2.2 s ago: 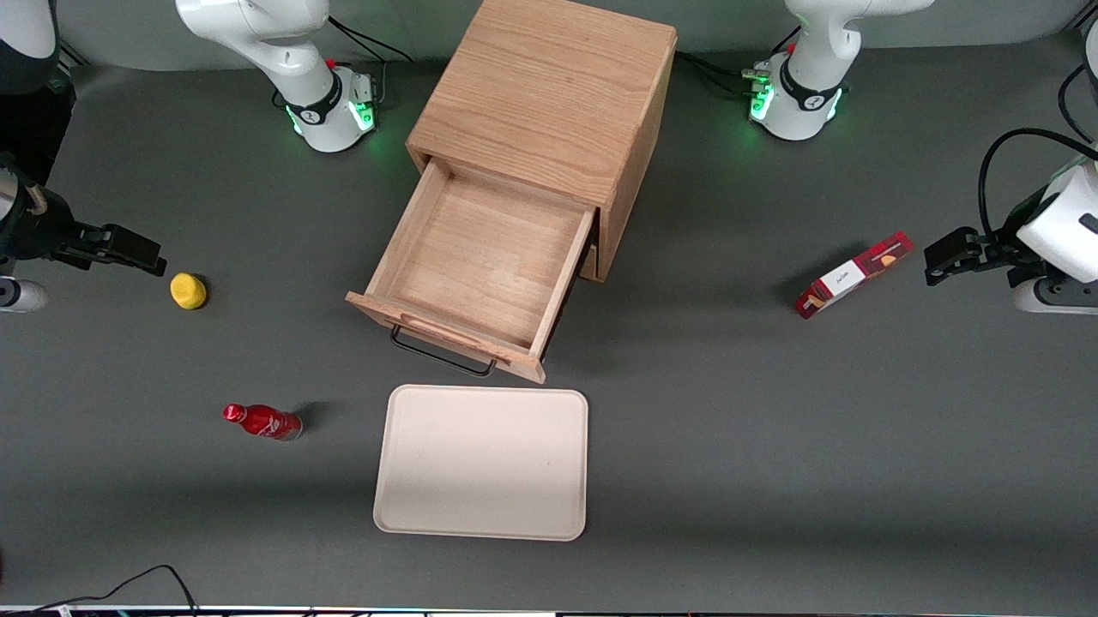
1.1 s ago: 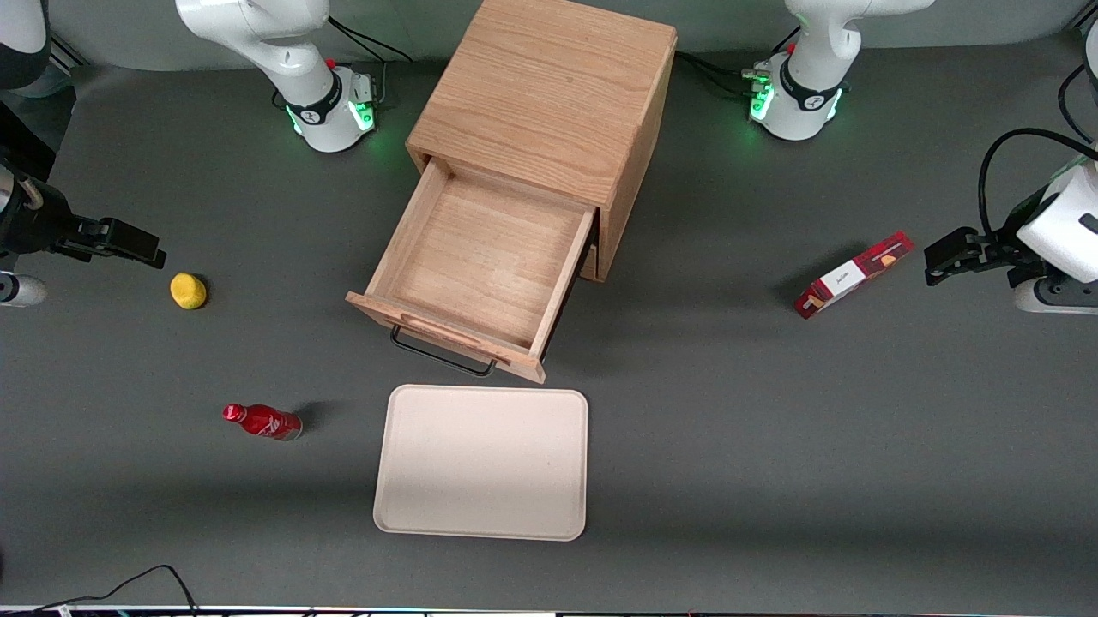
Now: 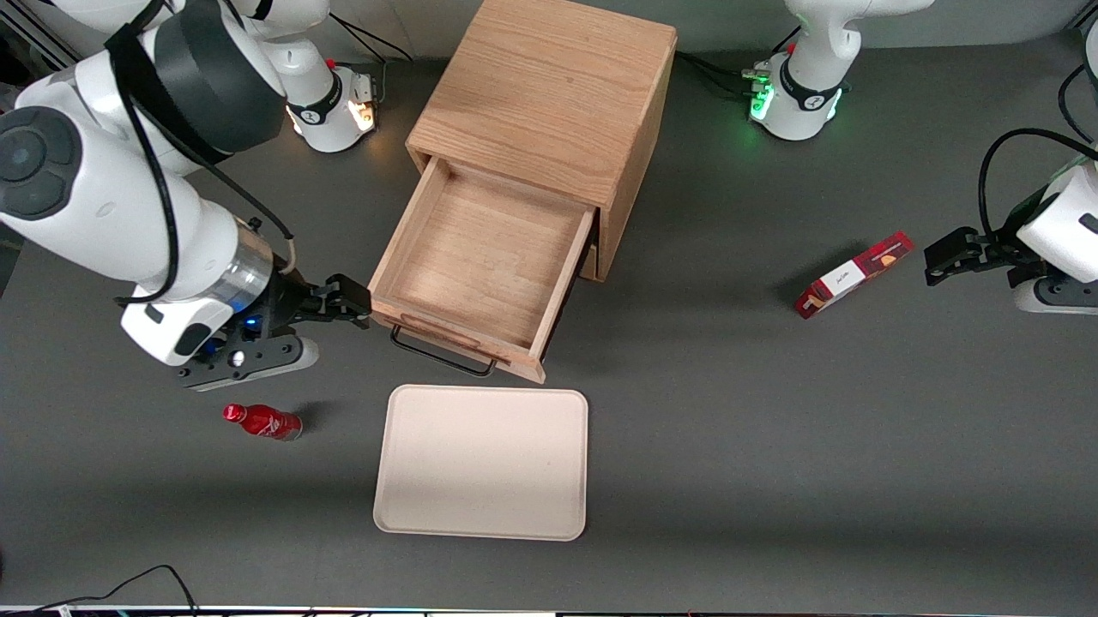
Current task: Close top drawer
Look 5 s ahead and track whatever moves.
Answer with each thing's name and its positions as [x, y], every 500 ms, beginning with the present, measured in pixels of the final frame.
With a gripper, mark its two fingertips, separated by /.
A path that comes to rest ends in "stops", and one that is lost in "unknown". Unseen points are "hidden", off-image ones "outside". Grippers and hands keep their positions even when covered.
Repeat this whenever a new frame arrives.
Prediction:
gripper: [297, 338]/[363, 322] [325, 327]/[391, 302] [332, 366]/[367, 303] [360, 374]/[385, 312] [387, 386]/[405, 330] [407, 391]/[423, 339] [412, 388]/[431, 340] [418, 387]/[438, 340] [418, 387]/[438, 341] [419, 385]/[440, 340] [424, 379]/[446, 335]

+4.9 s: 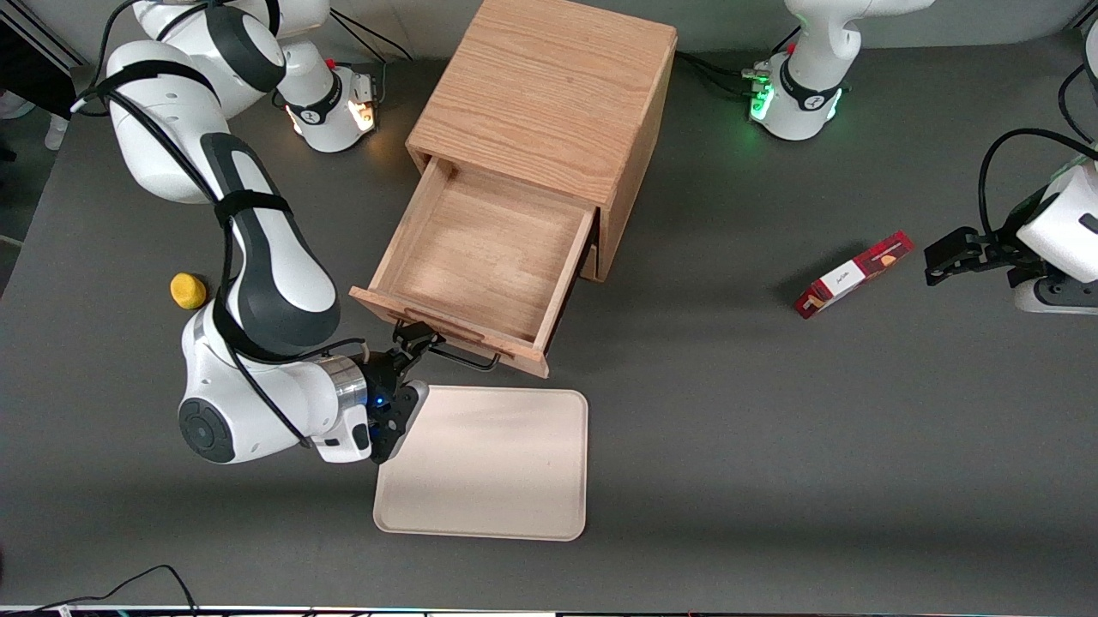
wooden top drawer: [480, 259] [489, 243] [494, 232] [496, 226] [496, 227] [496, 227] [499, 222] [501, 217] [512, 196] [521, 177] [528, 162]
gripper: [421, 383]/[443, 338] [435, 361]/[458, 316] [440, 349]/[465, 304] [448, 331]/[474, 287] [439, 339]/[466, 294] [438, 352]/[464, 308] [445, 349]/[470, 305] [451, 335]/[476, 291] [461, 310]/[487, 266] [473, 284]/[499, 241] [483, 262]/[508, 218]

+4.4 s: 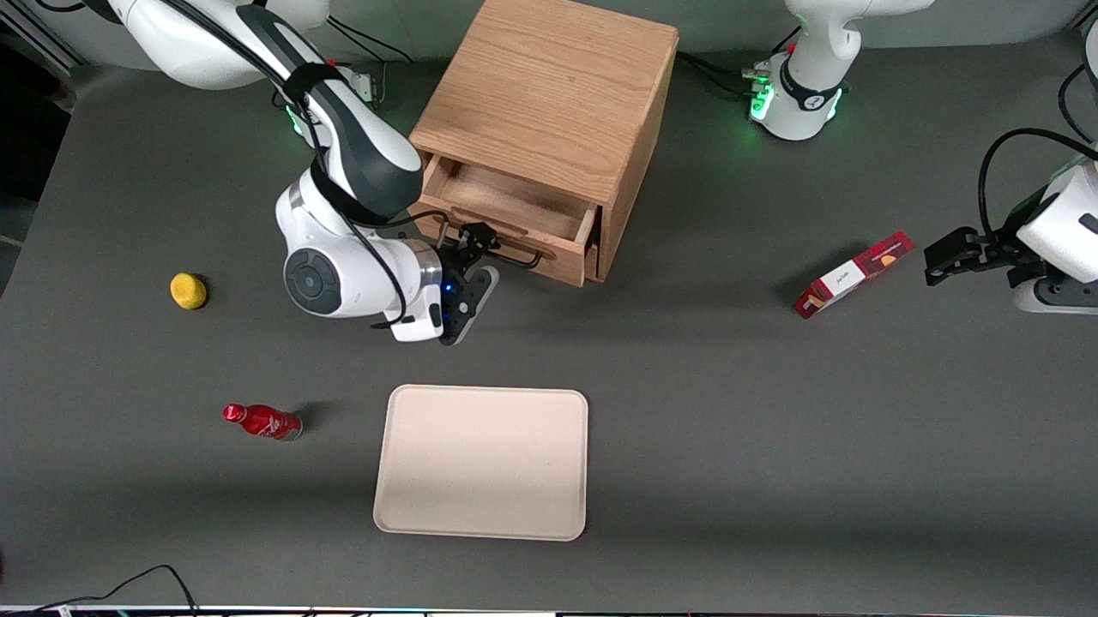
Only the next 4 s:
wooden top drawer: [520, 178] [527, 164] [534, 149] stops
gripper: [472, 287]/[497, 243] [482, 263]/[508, 220] [489, 252]/[514, 209] [490, 250]/[517, 206] [468, 238]/[500, 187] [322, 193]/[386, 176] [186, 208]/[249, 226] [131, 196]/[188, 218] [108, 201]/[167, 216]

